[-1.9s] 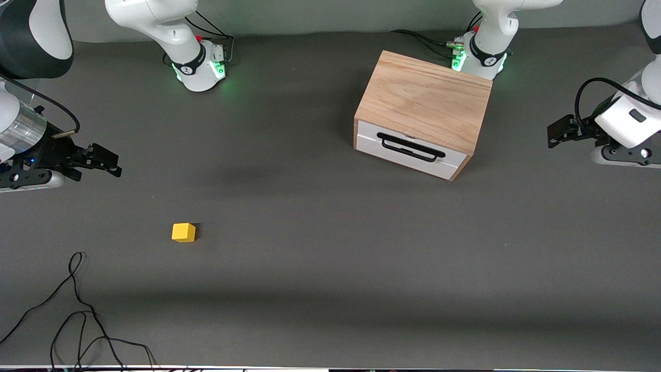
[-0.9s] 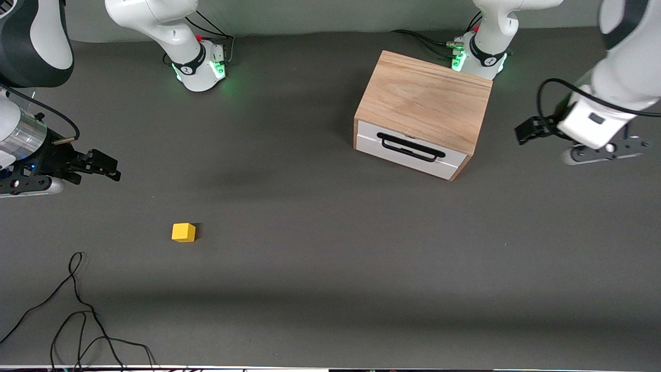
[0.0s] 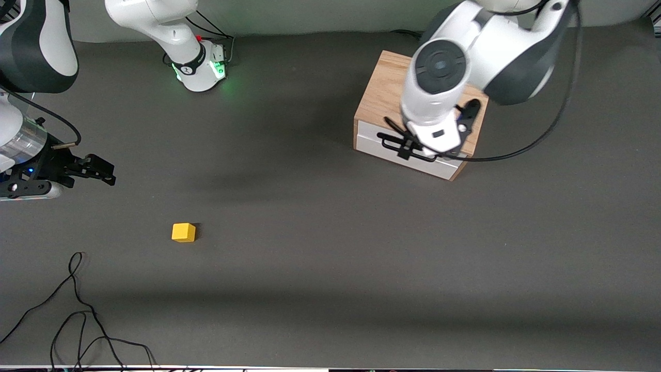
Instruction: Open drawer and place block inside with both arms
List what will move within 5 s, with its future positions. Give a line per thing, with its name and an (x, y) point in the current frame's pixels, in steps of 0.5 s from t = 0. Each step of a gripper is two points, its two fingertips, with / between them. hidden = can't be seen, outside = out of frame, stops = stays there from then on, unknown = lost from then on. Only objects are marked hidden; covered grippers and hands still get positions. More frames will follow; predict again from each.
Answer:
white-fronted wooden drawer: (412, 141) (412, 141) (412, 141) (412, 141) (412, 141) (412, 141) (410, 145) (407, 152) (403, 161) (400, 170) (400, 171)
robot's left gripper: (408, 149)/(424, 117) (398, 155)/(410, 123) (397, 161)/(408, 132) (397, 169)/(408, 141) (398, 174)/(409, 146) (398, 179)/(409, 152) (394, 190)/(405, 163) (388, 207)/(399, 180) (381, 223)/(393, 196) (378, 235)/(389, 209) (393, 258)/(405, 230)
robot's right gripper: (75, 184)/(113, 182) (83, 188)/(120, 186) (83, 191)/(120, 189) (91, 200)/(127, 198) (103, 214)/(138, 212) (112, 224)/(146, 222) (137, 245)/(167, 244) (152, 247)/(182, 245) (157, 243)/(186, 242) (163, 242)/(190, 240) (165, 239)/(192, 237)

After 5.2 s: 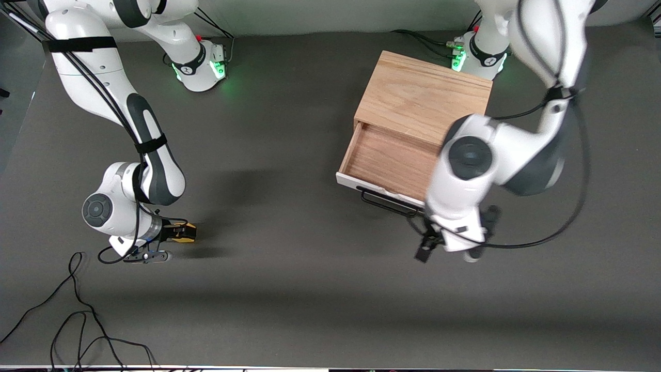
yellow block: (184, 233) (184, 233) (185, 234) (185, 234) (208, 220) (282, 196) (356, 171) (383, 161) stops
robot's left gripper: (420, 256)/(436, 227) (506, 206)/(538, 186) (553, 157)/(592, 151) (542, 150)/(583, 148) (544, 153)/(585, 153) (551, 153)/(593, 155) (546, 154)/(588, 156) (546, 160)/(588, 162) stops
robot's right gripper: (166, 238)/(192, 236) (168, 236)/(194, 234) (174, 236)/(191, 235) (185, 239)/(200, 237) (181, 225)/(200, 226) (299, 172)/(319, 175) (362, 165)/(379, 170) (376, 161)/(393, 166) (376, 161)/(392, 166) (374, 158)/(398, 167) (363, 151)/(393, 163)

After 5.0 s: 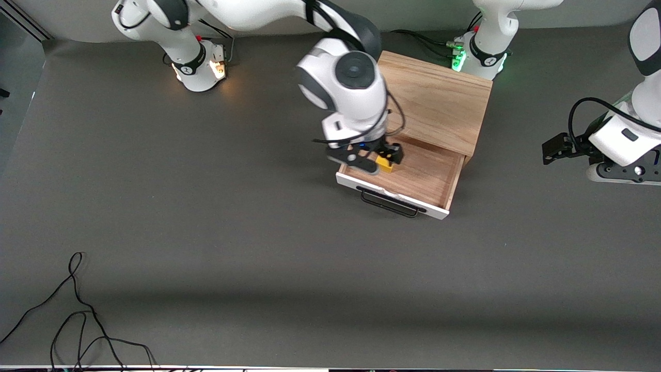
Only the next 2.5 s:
robot's right gripper: (359, 152)/(389, 164) (243, 172)/(279, 180) (130, 182)/(164, 188) (92, 169)/(126, 175) (91, 163)/(126, 164) unknown

